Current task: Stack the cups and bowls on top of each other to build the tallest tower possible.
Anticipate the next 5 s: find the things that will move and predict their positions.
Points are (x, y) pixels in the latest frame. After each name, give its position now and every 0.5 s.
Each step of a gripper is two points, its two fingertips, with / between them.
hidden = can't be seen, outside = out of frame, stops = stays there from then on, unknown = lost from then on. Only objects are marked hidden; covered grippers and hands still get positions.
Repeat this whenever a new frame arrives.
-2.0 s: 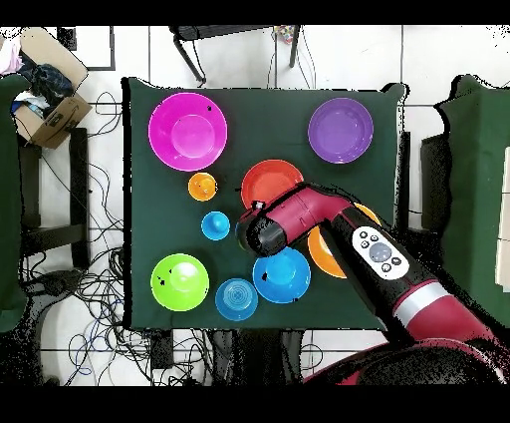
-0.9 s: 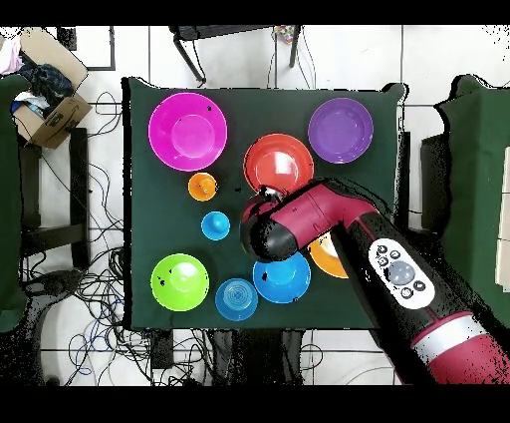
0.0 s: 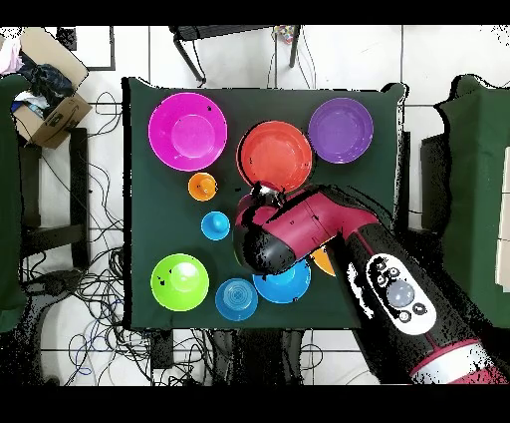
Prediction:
red bowl: (275, 158) (305, 164) (332, 177) (336, 184) (344, 183) (351, 188) (355, 195) (364, 200) (371, 213) (367, 216) (357, 214)
gripper: (257, 187)/(257, 187) (278, 191)/(278, 191) (311, 204)/(311, 204) (313, 211)/(313, 211) (321, 211)/(321, 211) (330, 219)/(330, 219) (336, 226)/(336, 226) (346, 232)/(346, 232) (351, 243)/(351, 243) (346, 247)/(346, 247) (335, 244)/(335, 244)

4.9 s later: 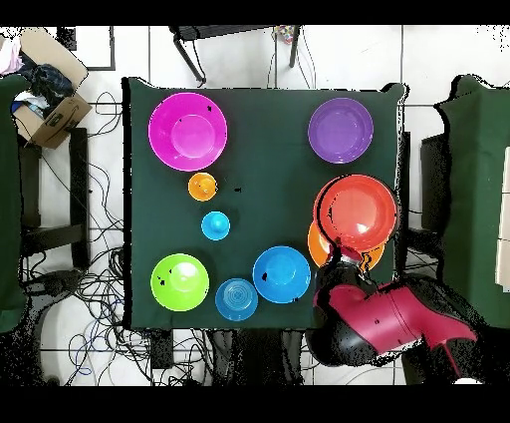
red bowl: (357, 213) (356, 217) (352, 219) (348, 219) (346, 218) (349, 220) (351, 223) (351, 227) (353, 229) (356, 231) (357, 232)
gripper: (336, 244)/(336, 244) (334, 246)/(334, 246) (331, 248)/(331, 248) (325, 247)/(325, 247) (325, 247)/(325, 247) (328, 248)/(328, 248) (331, 251)/(331, 251) (329, 255)/(329, 255) (332, 257)/(332, 257) (334, 257)/(334, 257) (335, 258)/(335, 258)

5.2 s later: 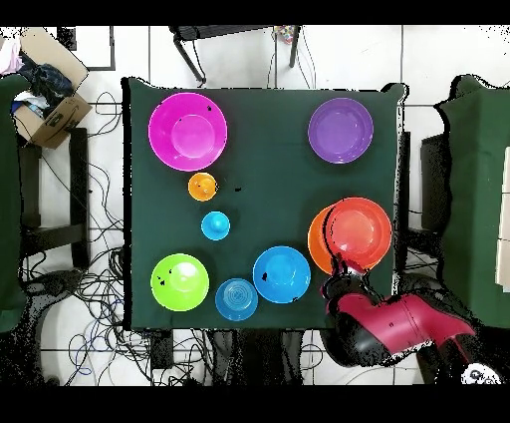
red bowl: (358, 232) (357, 232) (355, 233) (355, 233) (357, 233) (357, 234) (355, 234) (356, 231) (352, 230) (339, 245) (340, 247)
gripper: (336, 258)/(336, 258) (336, 259)/(336, 259) (333, 260)/(333, 260) (335, 260)/(335, 260) (338, 264)/(348, 253) (343, 264)/(353, 254) (336, 261)/(346, 250) (335, 259)/(346, 248) (340, 259)/(351, 248) (341, 259)/(351, 247) (333, 255)/(343, 243)

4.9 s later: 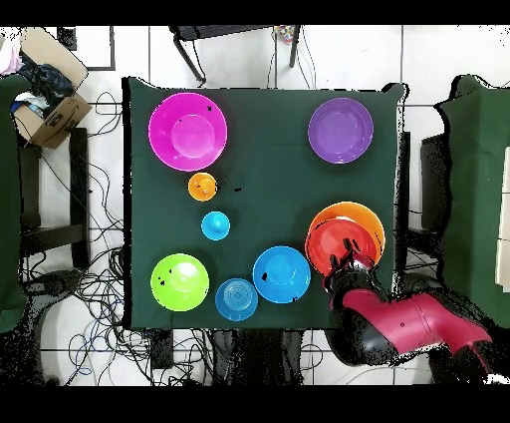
gripper: (334, 255)/(344, 243) (332, 255)/(342, 244) (329, 257)/(341, 246) (319, 256)/(331, 244) (296, 251)/(306, 239) (278, 252)/(286, 238) (265, 258)/(273, 244) (242, 264)/(247, 249) (247, 271)/(251, 256) (269, 275)/(271, 260) (272, 266)/(273, 251)

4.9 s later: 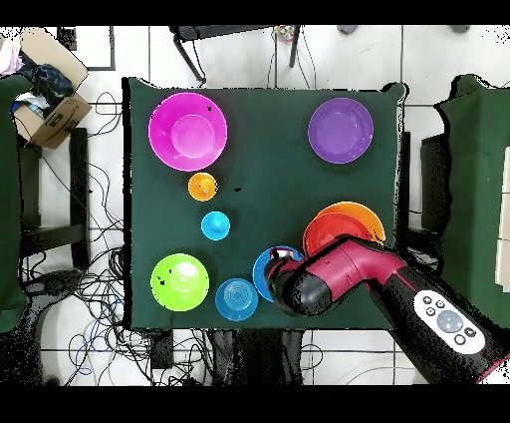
gripper: (272, 270)/(273, 255) (272, 259)/(274, 244) (275, 256)/(277, 241) (278, 256)/(279, 241) (279, 254)/(281, 239) (278, 256)/(280, 241) (278, 256)/(280, 241) (276, 256)/(278, 241) (278, 255)/(279, 240) (282, 258)/(283, 243) (284, 259)/(286, 245)

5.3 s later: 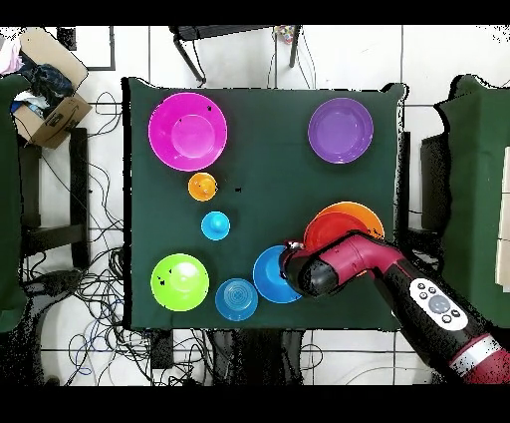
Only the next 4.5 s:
blue bowl: (281, 274) (280, 275) (279, 276) (282, 276) (288, 274) (288, 277) (286, 283) (285, 287) (285, 292) (300, 299)
gripper: (281, 260)/(283, 246) (282, 256)/(282, 249) (282, 254)/(283, 250) (287, 253)/(287, 252) (294, 250)/(294, 250) (295, 254)/(295, 254) (289, 260)/(289, 260) (287, 263)/(287, 263) (297, 267)/(297, 267) (316, 273)/(316, 273)

